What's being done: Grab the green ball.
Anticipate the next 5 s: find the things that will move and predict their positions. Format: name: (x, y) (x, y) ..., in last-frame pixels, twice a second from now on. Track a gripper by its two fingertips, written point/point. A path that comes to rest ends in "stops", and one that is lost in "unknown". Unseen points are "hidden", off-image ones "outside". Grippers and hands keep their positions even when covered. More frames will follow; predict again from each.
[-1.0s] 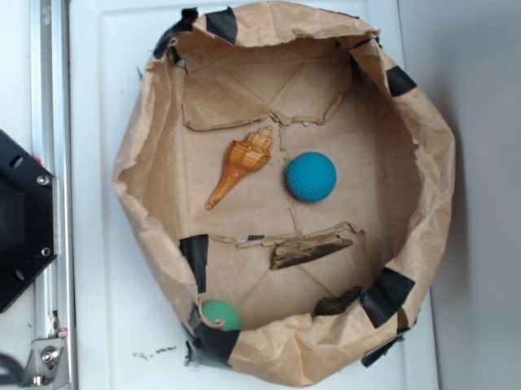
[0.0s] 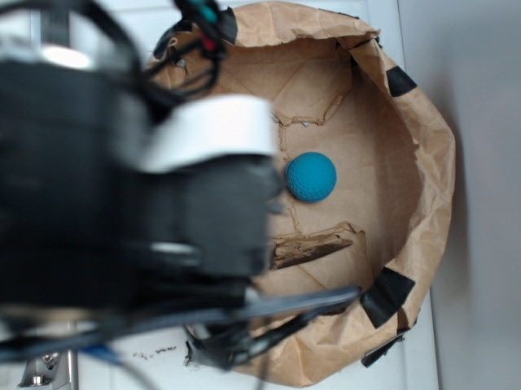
black robot gripper: (159, 191)/(167, 272) (219, 208)/(264, 267) (233, 209)/(280, 256) (227, 230)/(273, 276) (221, 251)/(266, 296) (216, 264)/(261, 308) (198, 286)/(235, 325) (201, 287)/(239, 327) (214, 290)/(256, 327) (223, 287)/(264, 315) (225, 288)/(249, 308)

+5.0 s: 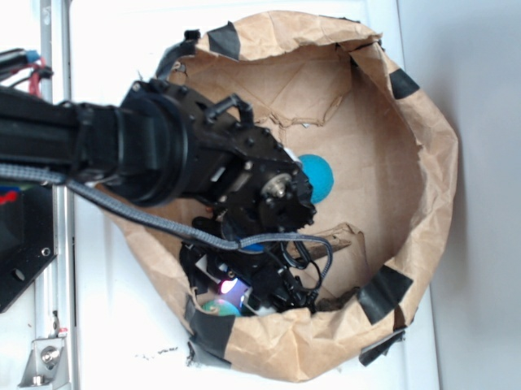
green ball: (220, 321) (218, 319) (219, 320) (219, 320) (219, 320) (219, 320) (218, 319) (215, 310) (208, 289) (202, 260) hidden
black robot gripper: (225, 288)/(249, 308) (216, 283)/(238, 308) (190, 265)/(232, 305) (193, 270)/(235, 307) (199, 277)/(243, 308) (205, 288)/(239, 312) (212, 302)/(228, 319) (207, 298)/(225, 313) (193, 274)/(216, 292) (185, 242)/(210, 262) (195, 169)/(215, 210)

